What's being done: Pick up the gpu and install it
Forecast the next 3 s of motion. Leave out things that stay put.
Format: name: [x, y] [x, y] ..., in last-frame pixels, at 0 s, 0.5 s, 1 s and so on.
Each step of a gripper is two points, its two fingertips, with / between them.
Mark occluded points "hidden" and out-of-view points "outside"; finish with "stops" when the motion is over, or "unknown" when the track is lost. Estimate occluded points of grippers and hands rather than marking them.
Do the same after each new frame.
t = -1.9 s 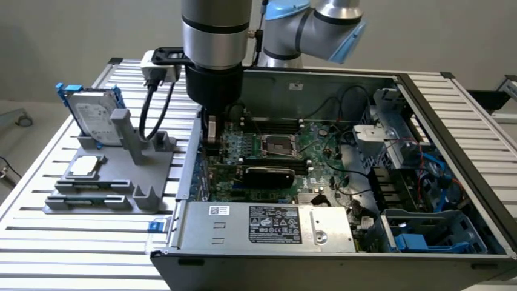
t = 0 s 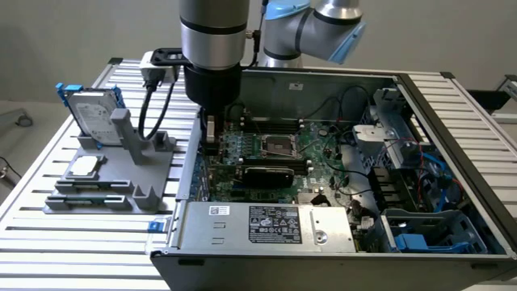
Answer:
gripper: [213, 154]/[213, 154] [218, 151]/[218, 152] [227, 149]/[227, 149] [237, 148]/[237, 148] [242, 147]/[242, 148] stops

